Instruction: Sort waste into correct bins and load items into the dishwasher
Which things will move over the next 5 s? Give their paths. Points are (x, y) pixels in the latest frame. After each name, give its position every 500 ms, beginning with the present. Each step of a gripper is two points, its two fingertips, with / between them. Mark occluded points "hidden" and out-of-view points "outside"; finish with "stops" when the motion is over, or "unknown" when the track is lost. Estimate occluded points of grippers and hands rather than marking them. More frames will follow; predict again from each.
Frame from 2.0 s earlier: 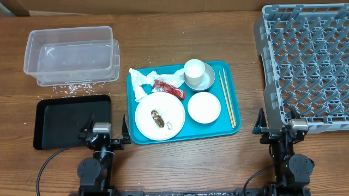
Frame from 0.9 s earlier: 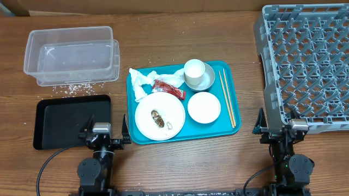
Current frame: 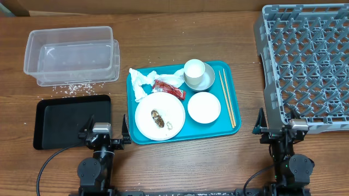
robot's left gripper: (94, 115)/(124, 115) (94, 115)/(124, 115) (94, 115)/(124, 115) (94, 115)/(124, 115) (94, 115)/(124, 115) (94, 115)/(124, 115) (94, 115)/(124, 115) (106, 107)/(134, 114) (128, 113)/(143, 137) (122, 91)/(147, 96) (119, 91)/(150, 89)

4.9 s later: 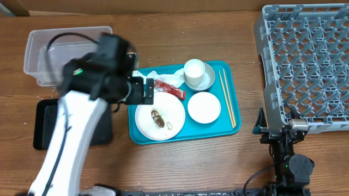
twisted white napkin: (140, 83) (140, 83) (140, 83) (140, 83) (140, 84) (139, 83) (138, 76) (137, 70) (100, 58) (85, 62) (84, 63)
robot's left gripper: (120, 96)/(151, 94) (132, 79)/(149, 78) (131, 85)/(145, 81) (136, 80)/(148, 74) (135, 85)/(146, 79) (134, 90)/(145, 84) (139, 92)/(139, 92) (136, 70)/(136, 70) (94, 49)/(96, 47) (79, 55)/(85, 46) (138, 42)/(152, 37)

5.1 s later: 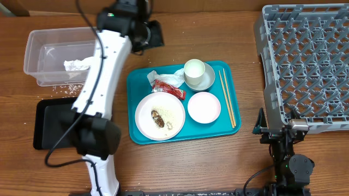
crumpled white napkin: (166, 77) (166, 77) (167, 79) (162, 73) (144, 46) (100, 46) (82, 55) stops
red snack wrapper: (168, 89) (168, 89) (168, 91) (168, 90) (162, 82) stops
robot's left gripper: (149, 44)/(163, 40) (157, 72)/(172, 71) (162, 77)/(164, 77) (159, 62)/(159, 62) (130, 30)/(130, 30) (70, 34)/(70, 33) (53, 45)/(72, 29) (130, 34)/(150, 27) (143, 65)/(160, 59) (155, 73)/(166, 63) (162, 80)/(171, 70)

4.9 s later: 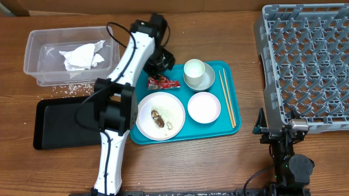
red snack wrapper: (162, 82) (162, 83) (155, 83) (121, 76) (87, 68) (74, 65) stops
robot's left gripper: (161, 80)/(170, 69) (160, 82)/(166, 76) (161, 76)/(161, 76) (109, 36)/(109, 36) (64, 62)/(74, 38) (84, 52)/(98, 28) (96, 43)/(124, 27) (153, 87)/(175, 84) (168, 102)/(177, 100) (167, 104)/(185, 100) (170, 106)/(185, 102)

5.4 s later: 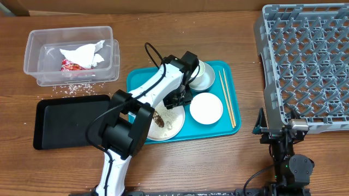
large white plate: (160, 116) (155, 114) (153, 113) (147, 109) (131, 105) (102, 100) (90, 101) (89, 102) (88, 103) (83, 103) (83, 102)
brown food scrap: (158, 119) (154, 119) (149, 118) hidden hidden hidden (75, 113) (80, 114) (81, 116) (74, 120) (71, 124)
robot's left gripper: (172, 107)/(182, 105) (175, 107)/(178, 106) (175, 108)/(175, 108) (170, 102)/(170, 102) (153, 96)/(153, 96) (121, 83)/(121, 83) (101, 78)/(101, 78) (108, 81)/(108, 81) (97, 82)/(97, 82) (88, 83)/(88, 83) (81, 83)/(81, 83)

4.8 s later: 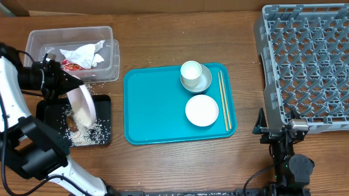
large white plate: (81, 103) (84, 101) (82, 102) (81, 101) (79, 103) (93, 100) (111, 98) (129, 102) (146, 106) (151, 110) (152, 114)
robot's left gripper: (83, 83)/(83, 83) (81, 85)/(81, 85) (75, 86)/(75, 86) (72, 85)/(72, 85) (68, 88)/(68, 88) (69, 87)/(69, 87) (122, 86)/(122, 86) (166, 95)/(166, 95) (171, 105)/(175, 105) (162, 98)/(173, 98) (72, 81)/(96, 63)

